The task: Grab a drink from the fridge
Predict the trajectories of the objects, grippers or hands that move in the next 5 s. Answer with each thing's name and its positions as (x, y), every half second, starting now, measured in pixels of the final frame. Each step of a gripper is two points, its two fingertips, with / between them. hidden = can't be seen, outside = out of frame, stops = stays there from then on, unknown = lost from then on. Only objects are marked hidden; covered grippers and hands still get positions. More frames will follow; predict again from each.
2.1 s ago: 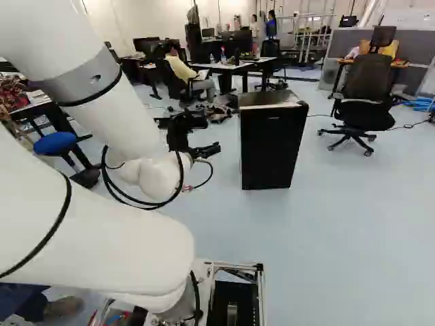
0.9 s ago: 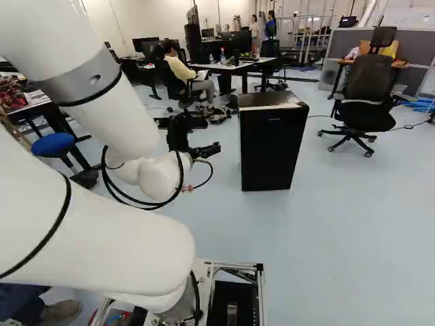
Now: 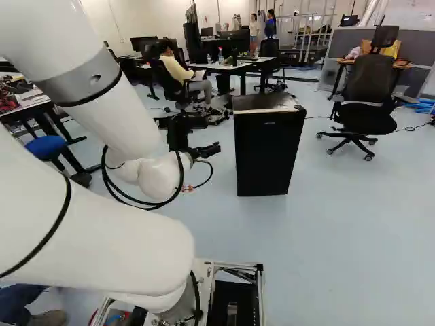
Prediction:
black mini fridge door: (266, 152) (262, 155) (258, 158) (254, 160) (249, 162) (248, 164) stops
black gripper with orange fingertips: (184, 141)/(219, 145) (184, 141)/(219, 145) (184, 141)/(219, 145) (184, 141)/(219, 145) (184, 141)/(219, 145) (184, 141)/(219, 145) (184, 141)/(219, 145) (183, 140)/(219, 144) (183, 138)/(219, 143) (182, 133)/(216, 140) (181, 128)/(214, 136)

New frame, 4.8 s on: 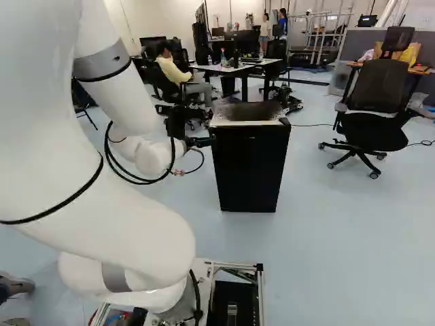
black gripper with orange fingertips: (181, 130)/(215, 137) (180, 125)/(212, 133) (181, 124)/(210, 134) (186, 126)/(210, 136) (190, 129)/(210, 139) (194, 131)/(211, 142) (198, 132)/(213, 144) (200, 129)/(214, 142) (203, 128)/(217, 142) (206, 128)/(220, 142) (208, 128)/(221, 143)

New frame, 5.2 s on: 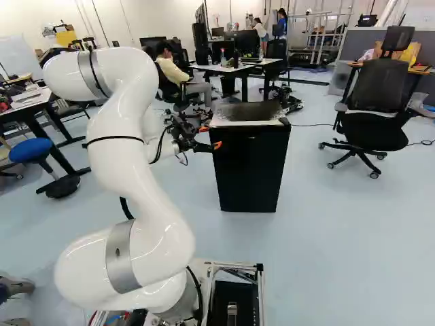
black mini fridge door: (249, 166) (249, 166) (249, 167) (249, 168) (249, 169) (249, 169) (249, 170) (249, 171) (249, 173) (250, 175) (251, 177)
black gripper with orange fingertips: (209, 128)/(222, 143) (210, 128)/(223, 143) (211, 129)/(224, 143) (212, 129)/(224, 144) (213, 130)/(225, 145) (213, 131)/(226, 147) (214, 134)/(226, 150) (214, 137)/(227, 153) (215, 140)/(227, 158) (215, 144)/(228, 162) (216, 147)/(229, 165)

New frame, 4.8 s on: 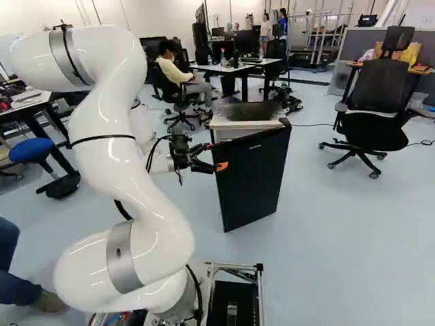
black mini fridge door: (251, 177) (252, 179) (254, 182) (257, 185) (261, 187) (265, 189) (268, 191) (272, 193) (275, 194) (281, 194) (289, 195)
black gripper with orange fingertips: (215, 145)/(228, 163) (217, 149)/(229, 168) (222, 154)/(231, 174) (229, 158)/(235, 180) (237, 162)/(240, 187) (246, 168)/(245, 196) (256, 173)/(250, 202) (266, 175)/(257, 204) (277, 176)/(264, 205) (290, 177)/(273, 206) (302, 179)/(282, 206)

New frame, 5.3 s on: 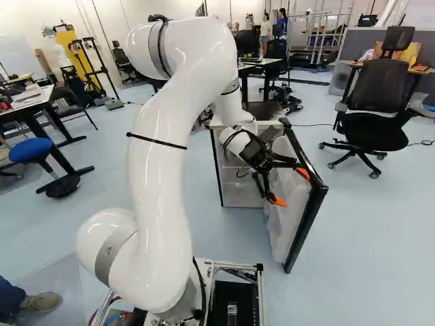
black mini fridge door: (294, 195) (301, 195) (308, 194) stops
black gripper with orange fingertips: (310, 179)/(287, 206) (324, 179)/(298, 205) (338, 179)/(309, 205) (346, 178)/(317, 204) (344, 174)/(321, 201) (336, 165)/(326, 194) (321, 154)/(325, 184) (301, 146)/(316, 172) (283, 140)/(304, 162) (266, 137)/(292, 153) (247, 138)/(278, 147)

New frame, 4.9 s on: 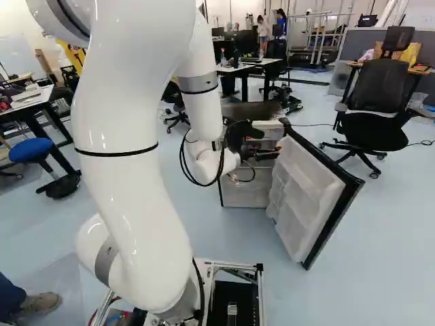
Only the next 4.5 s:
black gripper with orange fingertips: (250, 137)/(281, 147) (232, 141)/(266, 147) (222, 150)/(256, 153) (219, 156)/(252, 159) (219, 161)/(251, 163) (220, 164)/(251, 166) (222, 167)/(252, 169) (224, 168)/(252, 170) (228, 168)/(256, 170) (233, 167)/(259, 169)

